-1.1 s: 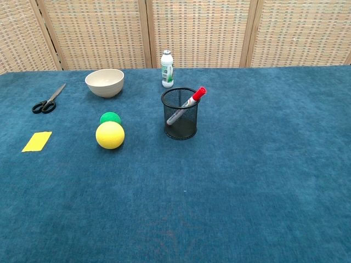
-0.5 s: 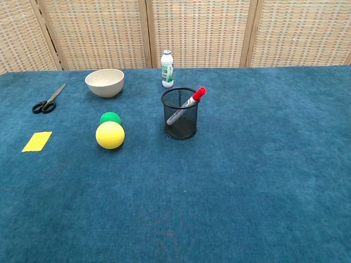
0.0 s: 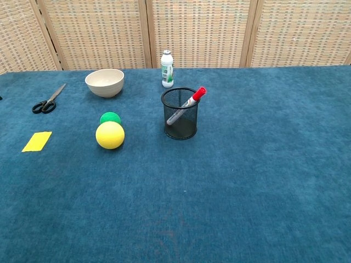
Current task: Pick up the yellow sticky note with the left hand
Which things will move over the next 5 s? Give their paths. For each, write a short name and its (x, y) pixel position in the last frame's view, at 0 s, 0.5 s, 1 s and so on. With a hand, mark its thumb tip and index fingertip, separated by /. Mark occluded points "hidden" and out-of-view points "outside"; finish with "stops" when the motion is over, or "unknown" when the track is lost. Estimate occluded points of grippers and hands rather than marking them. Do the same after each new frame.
left robot hand: (0, 140)/(2, 99) (10, 146)/(20, 110) (20, 148)/(30, 115) (28, 153)/(36, 119) (32, 151)/(39, 120) (32, 141)/(39, 114) (25, 141)/(28, 128) (26, 143)/(26, 136) (30, 147)/(29, 140) (32, 150)/(30, 143) (33, 149)/(32, 145)

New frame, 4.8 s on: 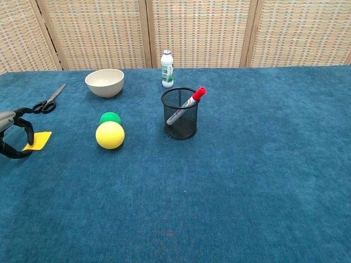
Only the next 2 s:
yellow sticky note: (37, 141) (38, 140) (38, 139) (36, 121) (33, 78)
left robot hand: (32, 151)/(31, 144) (34, 148)/(33, 145) (34, 144)/(33, 141) (32, 116)/(33, 111) (25, 75)/(27, 63)

